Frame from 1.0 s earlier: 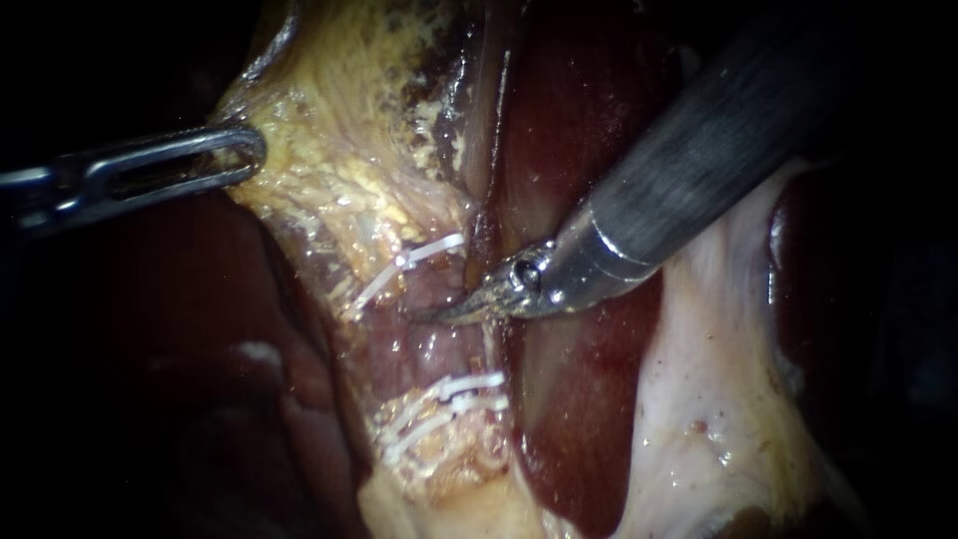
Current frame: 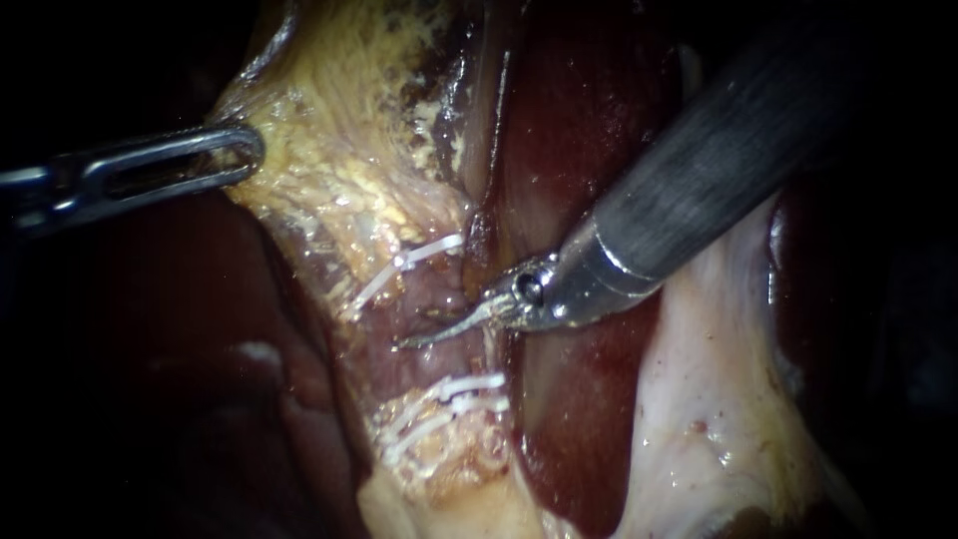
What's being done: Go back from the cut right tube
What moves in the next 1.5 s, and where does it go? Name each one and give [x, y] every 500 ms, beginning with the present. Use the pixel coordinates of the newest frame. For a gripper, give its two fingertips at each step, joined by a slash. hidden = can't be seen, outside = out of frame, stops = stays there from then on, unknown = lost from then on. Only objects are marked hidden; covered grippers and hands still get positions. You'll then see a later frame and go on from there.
right gripper: [407, 335]/[395, 347] [437, 319]/[427, 363] [514, 298]/[526, 367] [570, 250]/[584, 328]

